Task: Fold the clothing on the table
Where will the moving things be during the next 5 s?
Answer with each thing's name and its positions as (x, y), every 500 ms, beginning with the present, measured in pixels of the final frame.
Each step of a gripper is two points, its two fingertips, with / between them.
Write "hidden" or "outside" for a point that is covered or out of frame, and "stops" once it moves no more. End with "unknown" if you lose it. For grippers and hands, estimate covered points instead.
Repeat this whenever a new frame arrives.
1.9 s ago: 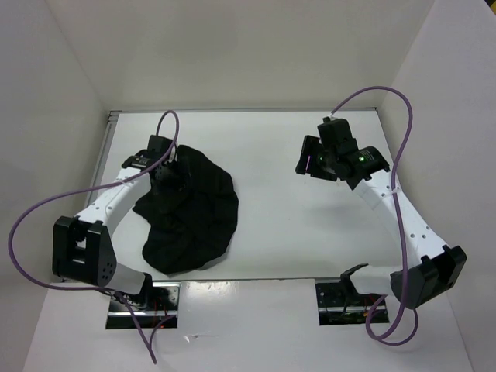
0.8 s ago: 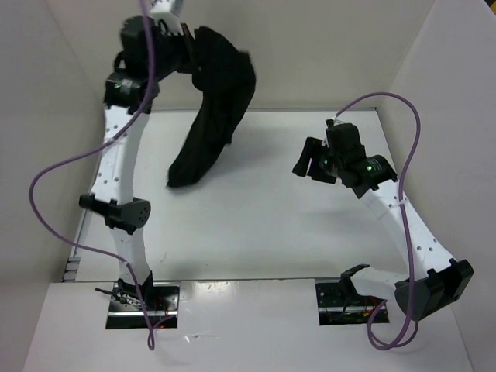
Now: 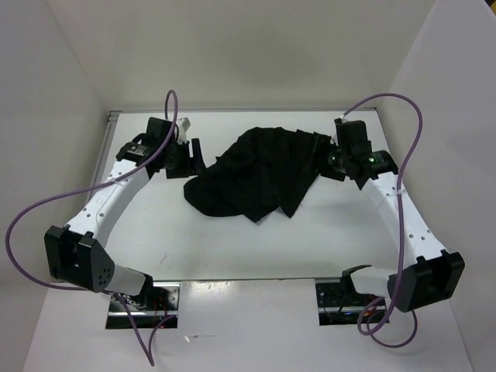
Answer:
black pleated skirt: (260, 172) (260, 172) (261, 171) (258, 169) (250, 165) (243, 161) (265, 173) (273, 177) (275, 177) (276, 176) (279, 175)
robot's left gripper: (190, 175)/(208, 173) (231, 194)/(244, 195) (239, 200)/(254, 201) (236, 199)/(251, 200) (220, 197)/(236, 197) (209, 196)/(225, 195) (212, 199)/(226, 197) (227, 203)/(231, 202) (231, 199)/(236, 198) (235, 197)/(239, 196) (239, 198)/(246, 196)
robot's right gripper: (305, 168)/(322, 173) (298, 186)/(311, 190) (295, 204)/(301, 207) (307, 181)/(307, 181) (247, 131)/(247, 131) (259, 119)/(259, 119) (314, 176)/(314, 176) (327, 173)/(327, 173) stops

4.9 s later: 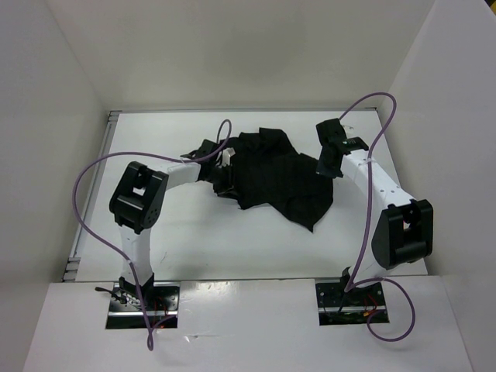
black pleated skirt: (278, 176) (282, 173) (278, 170) (265, 164) (255, 153) (258, 107) (256, 129) (253, 187) (250, 202) (245, 217) (258, 138)
robot's left gripper: (238, 198)/(244, 196) (250, 199)/(252, 198) (246, 165)/(246, 165) (212, 125)/(212, 125) (204, 131)/(204, 131) (206, 93)/(206, 93) (200, 122)/(200, 122) (201, 203)/(201, 203) (197, 196)/(197, 196) (202, 199)/(202, 199) (211, 115)/(211, 115)
robot's right gripper: (327, 175)/(327, 175) (327, 175)/(327, 175) (326, 162)/(326, 162) (334, 127)/(334, 127) (329, 131)/(329, 131) (320, 85)/(320, 85) (319, 128)/(319, 128) (316, 197)/(316, 197) (313, 201)/(313, 201) (313, 187)/(313, 187) (323, 104)/(323, 104)

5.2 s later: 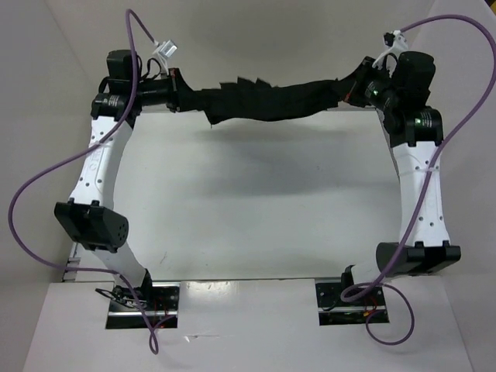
black pleated skirt: (265, 100) (261, 135) (258, 163) (258, 163) (258, 163) (259, 162) (259, 162) (259, 162) (260, 155) (260, 165) (256, 213)
robot's left gripper: (209, 104)/(209, 104) (204, 214)/(216, 208) (215, 175)/(221, 173) (206, 202)/(221, 198) (213, 210)/(228, 206) (221, 211)/(224, 210) (223, 212)/(223, 212) (224, 212)/(224, 212) (230, 184)/(230, 184) (220, 185)/(220, 185) (201, 167)/(201, 167)
robot's right gripper: (333, 85)/(333, 85) (312, 200)/(320, 205) (303, 173)/(310, 177) (305, 189)/(315, 194) (305, 196)/(314, 201) (300, 204)/(309, 209) (303, 201)/(311, 205) (306, 203)/(310, 205) (302, 168)/(302, 168) (315, 175)/(315, 175) (332, 158)/(332, 158)

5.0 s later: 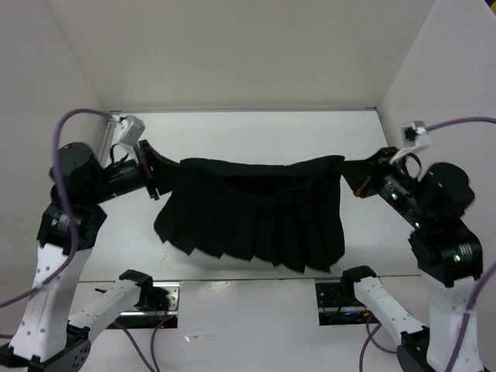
black pleated skirt: (256, 213) (263, 208) (265, 192) (262, 181) (261, 197) (260, 205) (256, 211) (256, 211) (257, 200) (259, 193) (260, 192)
robot's left gripper: (198, 169)/(198, 169) (227, 166)/(227, 166) (229, 148)/(229, 148) (223, 137)/(223, 137) (218, 198)/(218, 198) (214, 208)/(214, 208) (188, 218)/(204, 214) (210, 187)/(210, 187) (215, 190)/(215, 190) (219, 177)/(219, 177) (219, 181)/(219, 181)
robot's right gripper: (337, 159)/(337, 159) (297, 154)/(297, 154) (303, 140)/(303, 140) (307, 133)/(307, 133) (318, 172)/(318, 172) (318, 191)/(318, 191) (323, 198)/(335, 202) (294, 194)/(297, 194) (289, 200)/(292, 200) (295, 165)/(309, 168) (302, 190)/(315, 192)

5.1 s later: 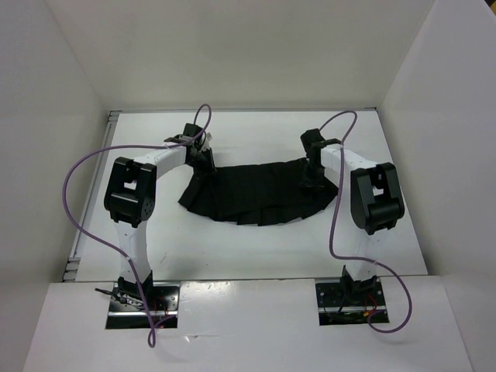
black pleated skirt: (260, 191) (257, 193) (256, 199) (255, 196) (254, 193) (253, 192) (254, 192) (260, 190) (253, 190) (242, 192) (240, 194)
robot's left gripper: (219, 181)/(219, 181) (218, 183)/(218, 183) (215, 175)/(216, 175) (223, 168)/(224, 167) (218, 186)/(219, 186) (211, 170)/(212, 169) (210, 168)/(211, 168) (210, 169)/(211, 169) (207, 170)/(208, 170) (203, 169)/(204, 169) (223, 160)/(224, 160)
robot's right gripper: (304, 192)/(309, 193) (299, 166)/(299, 166) (311, 197)/(317, 198) (289, 190)/(293, 191) (287, 185)/(292, 187) (299, 166)/(314, 169) (305, 179)/(321, 179) (311, 177)/(329, 177) (310, 175)/(326, 178) (292, 191)/(292, 191) (289, 194)/(289, 194)

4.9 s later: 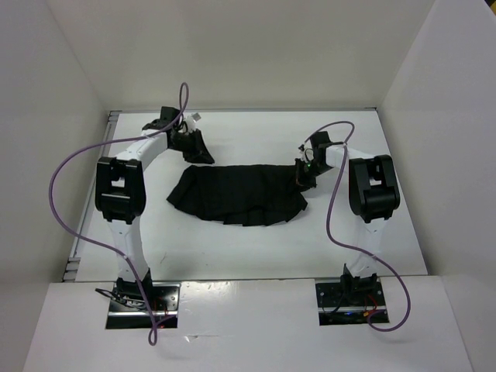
black pleated skirt: (239, 193) (242, 195) (244, 195) (241, 193) (239, 191) (237, 188) (236, 183) (236, 184) (232, 184) stops
robot's left gripper: (213, 162)/(214, 162) (253, 186)/(253, 186) (259, 212)/(259, 212) (262, 209)/(262, 209) (252, 190)/(261, 190) (209, 164)/(209, 164) (196, 182)/(196, 182) (210, 186)/(210, 186) (201, 182)/(201, 182) (202, 136)/(202, 136) (218, 180)/(218, 180)
robot's right gripper: (289, 194)/(289, 194) (294, 195)/(294, 195) (293, 192)/(293, 192) (273, 182)/(273, 182) (269, 179)/(269, 179) (272, 173)/(272, 173) (271, 161)/(271, 161) (228, 167)/(228, 167) (200, 166)/(211, 166) (220, 145)/(227, 145) (262, 142)/(268, 142)

